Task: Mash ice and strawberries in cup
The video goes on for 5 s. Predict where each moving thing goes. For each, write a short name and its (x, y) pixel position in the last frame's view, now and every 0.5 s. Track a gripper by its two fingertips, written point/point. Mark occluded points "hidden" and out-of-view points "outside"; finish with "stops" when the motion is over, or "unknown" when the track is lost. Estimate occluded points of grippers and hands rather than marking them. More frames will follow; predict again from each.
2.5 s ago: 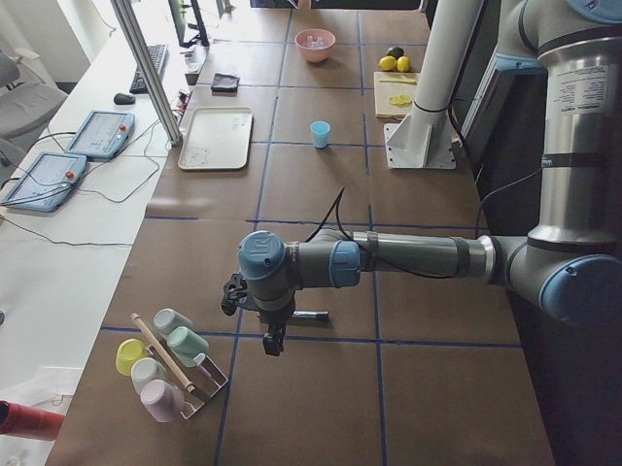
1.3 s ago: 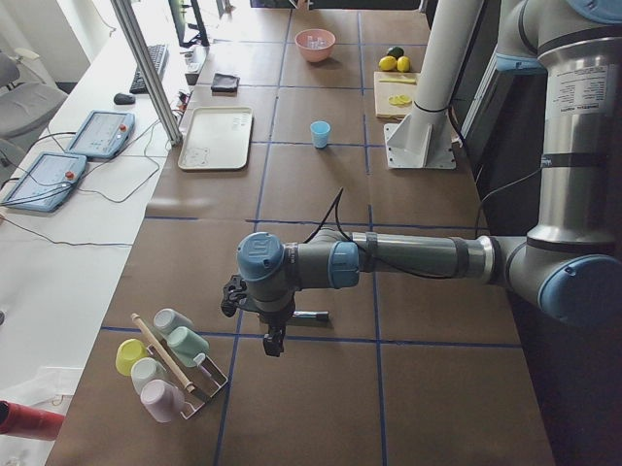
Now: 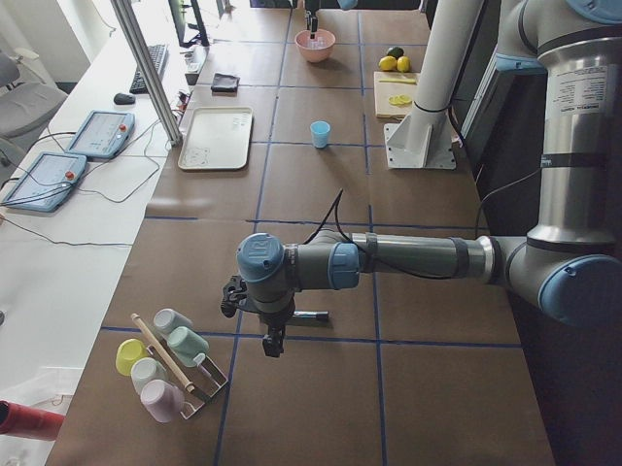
clear ice cube: (317, 46) (317, 46) (317, 46) (317, 46) (317, 46) (315, 45) (310, 43) (304, 43) (309, 67) (313, 91) (317, 105)
robot's right gripper: (313, 41)/(309, 33) (314, 44)/(311, 37) (317, 48)/(313, 41) (317, 49)/(314, 43) (317, 48)/(315, 44) (317, 47)/(315, 45) (311, 40)/(310, 38) (303, 44)/(302, 42) (304, 66)/(303, 63) (312, 93)/(312, 89) (314, 117)/(315, 113)

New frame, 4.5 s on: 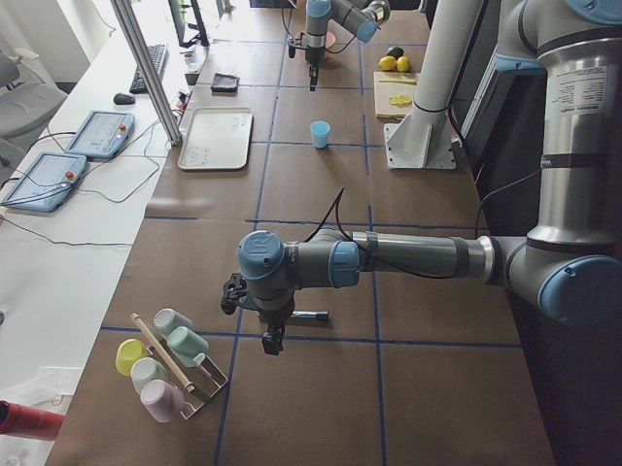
clear ice cube: (313, 89) (316, 104) (320, 119) (322, 126) hidden hidden hidden hidden hidden hidden hidden
robot's right gripper: (311, 90)/(311, 87) (314, 116)/(315, 112) (319, 125)/(319, 121) (321, 126)/(321, 122) (321, 127)/(321, 116) (314, 110)/(314, 98) (310, 74)/(308, 64) (310, 44)/(305, 35) (316, 37)/(311, 28) (319, 41)/(314, 32) (321, 42)/(317, 33)

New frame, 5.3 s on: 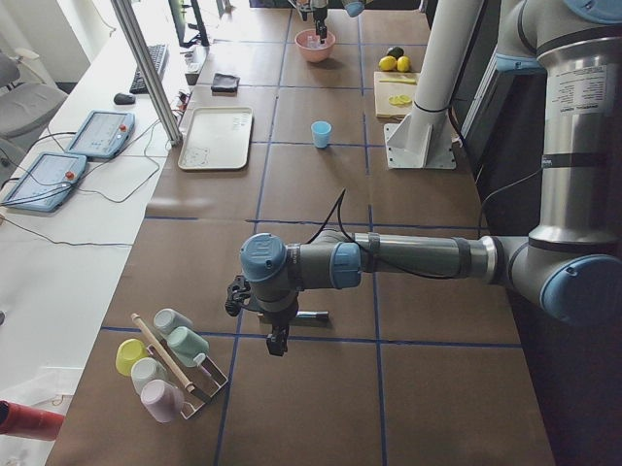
clear ice cube: (322, 43) (322, 43) (322, 43) (316, 43) (308, 44) (302, 51) (307, 75) (314, 100) (319, 116) (320, 120) (322, 125)
robot's right gripper: (322, 43)/(318, 35) (323, 45)/(319, 37) (323, 43)/(321, 40) (322, 39)/(320, 36) (314, 36)/(313, 34) (300, 53)/(300, 50) (309, 81)/(309, 78) (315, 107)/(315, 104) (318, 121)/(319, 117) stops

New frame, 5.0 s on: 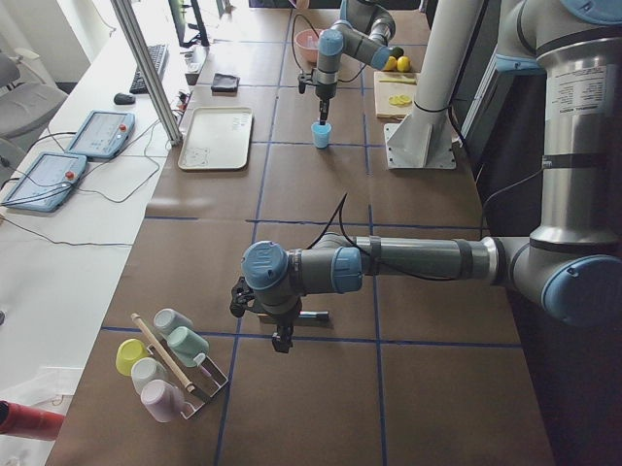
robot's right gripper: (321, 125)/(321, 121) (320, 127)/(320, 113) (308, 111)/(308, 98) (302, 78)/(298, 65) (307, 38)/(301, 26) (311, 33)/(305, 23) (310, 42)/(305, 32) (313, 45)/(308, 34) (314, 45)/(310, 34) (313, 44)/(311, 38) (313, 42)/(311, 39)

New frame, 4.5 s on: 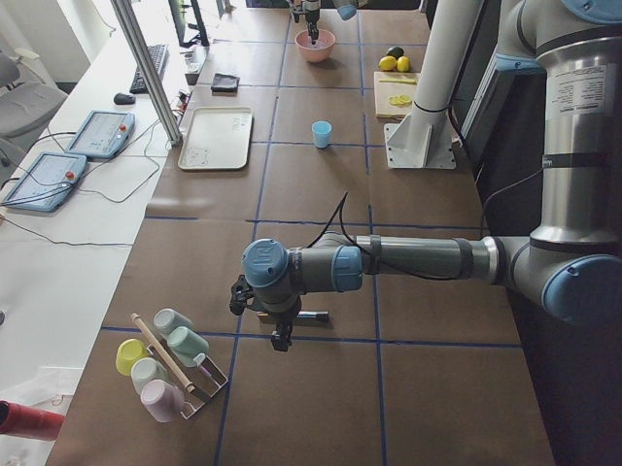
clear ice cube: (313, 44) (312, 40) (310, 38) (303, 42) (301, 54) (308, 80) (316, 107) (319, 121) (321, 127) hidden hidden
robot's right gripper: (314, 44)/(311, 38) (313, 42)/(311, 40) (311, 33)/(309, 30) (301, 30)/(300, 27) (299, 55)/(299, 52) (306, 83)/(307, 79) (316, 111)/(316, 108) (319, 125)/(320, 121) (319, 127)/(321, 117) (314, 119)/(316, 105) (291, 85)/(291, 73)

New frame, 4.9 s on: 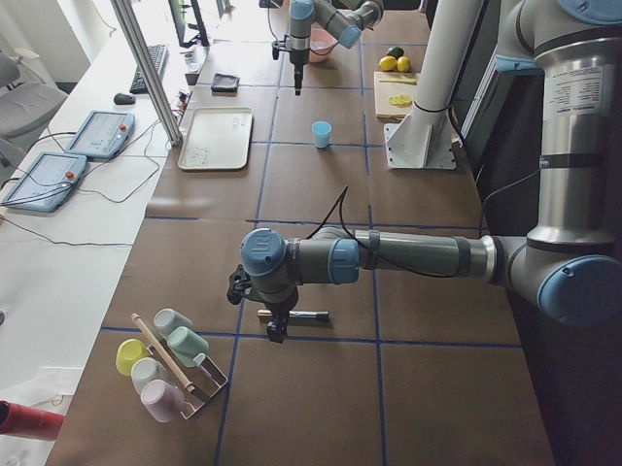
red strawberry: hidden hidden hidden hidden hidden (313, 257) (313, 257) (313, 257) (313, 257) (312, 255) (305, 233)
robot's left gripper: (285, 335)/(295, 302) (265, 321)/(278, 288) (249, 309)/(265, 278) (244, 298)/(261, 269) (260, 276)/(273, 248) (283, 270)/(290, 245) (302, 265)/(307, 242) (310, 267)/(315, 245) (311, 267)/(316, 247) (311, 259)/(313, 252) (306, 235)/(308, 228)
robot's right gripper: (297, 95)/(298, 83) (284, 53)/(281, 42) (294, 21)/(289, 12) (318, 5)/outside (328, 1)/outside stops

